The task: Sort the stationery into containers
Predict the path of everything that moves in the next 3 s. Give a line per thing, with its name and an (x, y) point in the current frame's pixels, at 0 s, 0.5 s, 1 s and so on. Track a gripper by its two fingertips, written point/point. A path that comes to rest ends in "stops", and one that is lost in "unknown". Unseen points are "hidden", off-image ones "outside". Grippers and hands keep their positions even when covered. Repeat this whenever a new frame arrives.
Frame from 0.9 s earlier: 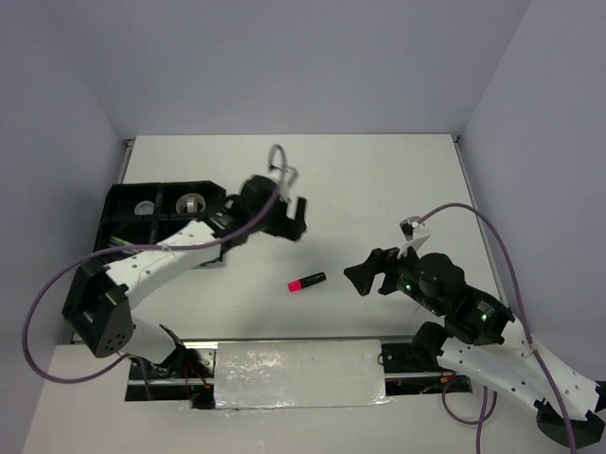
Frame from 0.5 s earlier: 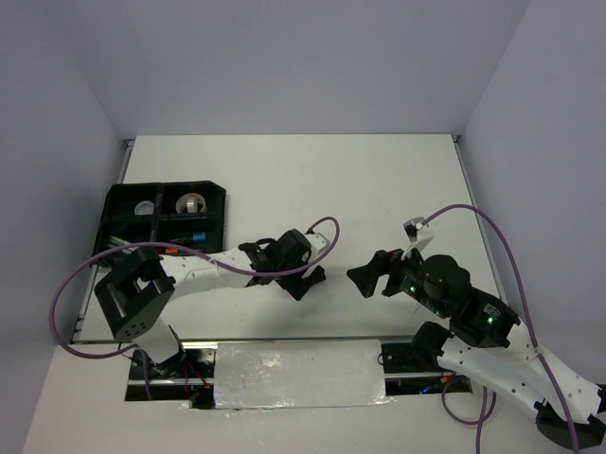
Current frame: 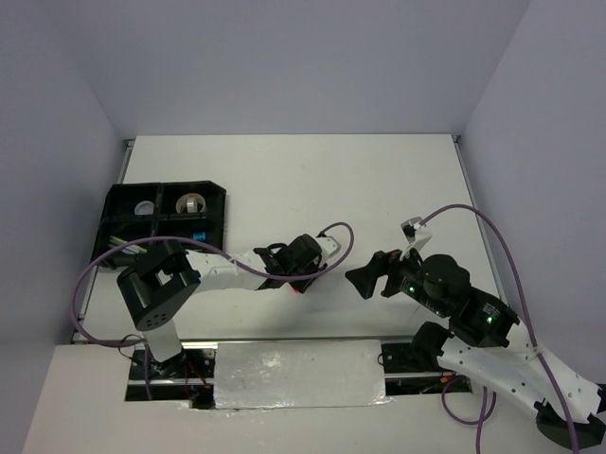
black highlighter with pink cap: (307, 282) (225, 215) (180, 237) (192, 245) stops
robot's left gripper: (304, 276)/(310, 283) (224, 210)/(234, 208) (177, 238)/(186, 228) (167, 229)/(189, 207) (128, 234)/(163, 221) (106, 247)/(145, 236) (105, 249)/(145, 239)
robot's right gripper: (347, 272)/(373, 262) (348, 272)/(374, 262) (346, 274)/(371, 263) (345, 274)/(371, 263) (392, 234)/(429, 230) (425, 247)/(461, 243) (427, 251)/(462, 247)

